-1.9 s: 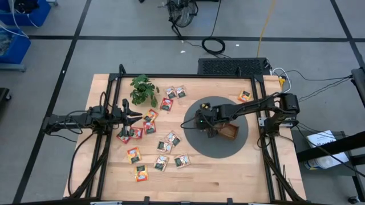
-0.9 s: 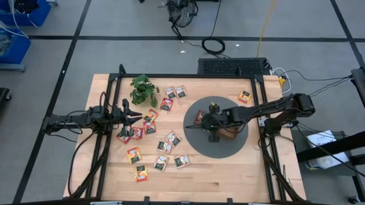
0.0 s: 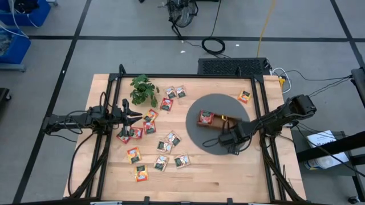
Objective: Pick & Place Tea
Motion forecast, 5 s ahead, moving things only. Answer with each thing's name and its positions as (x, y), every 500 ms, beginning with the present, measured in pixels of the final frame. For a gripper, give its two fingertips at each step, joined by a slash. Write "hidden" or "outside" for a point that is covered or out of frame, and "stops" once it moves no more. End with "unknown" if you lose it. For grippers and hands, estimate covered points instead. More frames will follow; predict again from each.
robot's right gripper: (234, 138)/(234, 138) (229, 137)/(229, 137) (196, 128)/(196, 126) (220, 111)/(220, 109) (234, 106)/(234, 105) (230, 105)/(231, 105) (240, 90)/(244, 88) (237, 94)/(244, 92) (238, 97)/(246, 96) (238, 98)/(247, 97) (240, 101)/(248, 100)

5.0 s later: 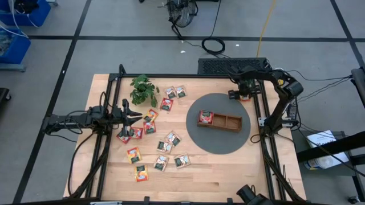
robot's right gripper: (240, 101)/(248, 100) (244, 102)/(246, 102) (240, 97)/(241, 97) (240, 94)/(250, 92) (237, 96)/(248, 96) (238, 96)/(248, 96) (238, 95)/(248, 96) (238, 98)/(246, 98) (245, 93)/(245, 93) (248, 98)/(248, 98) (247, 102)/(247, 102)

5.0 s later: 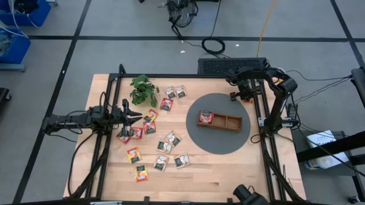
yellow tea packet: (247, 97) (236, 93) (228, 90) (229, 90) (229, 90) hidden hidden hidden (220, 118) stops
robot's right gripper: (247, 102)/(247, 102) (228, 92)/(228, 92) (220, 90)/(226, 88) (222, 95)/(231, 91) (227, 93)/(233, 92) (228, 94)/(228, 93) (220, 91)/(221, 91) (221, 115)/(221, 115) (216, 119)/(216, 119) stops

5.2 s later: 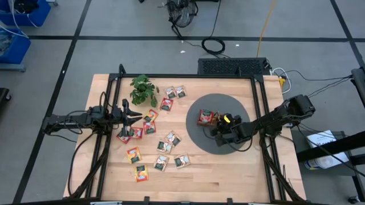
robot's right gripper: (216, 118)/(218, 118) (214, 119)/(219, 117) (214, 117)/(218, 114) (215, 116)/(218, 112) (217, 117)/(220, 112) (226, 113)/(228, 107) (226, 117)/(227, 111) (228, 119)/(228, 113) stops

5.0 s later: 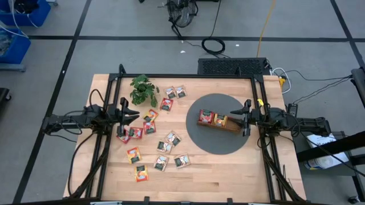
robot's left gripper: (140, 113)/(140, 116) (140, 113)/(140, 116) (148, 109)/(149, 114) (151, 122)/(155, 130) (136, 127)/(141, 135) (136, 114)/(139, 123) (137, 112)/(139, 121) (140, 113)/(142, 122) (146, 113)/(147, 122) stops

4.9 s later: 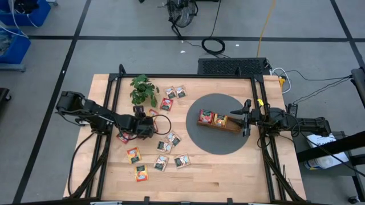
yellow tea packet: (151, 116) (153, 115) (151, 114) hidden hidden hidden hidden hidden hidden hidden (152, 124)
red tea packet: (151, 126) (151, 126) (151, 126) (151, 127) (151, 128) (151, 128) (151, 128) (151, 128) (151, 130) (150, 134) (150, 138)
robot's left gripper: (146, 116)/(146, 121) (145, 115)/(146, 120) (146, 115)/(146, 116) (152, 117)/(152, 117) (151, 113)/(156, 118) (148, 111)/(156, 118) (141, 110)/(150, 117) (144, 111)/(149, 117) (149, 118)/(149, 118) (155, 123)/(155, 123) (151, 119)/(153, 126)

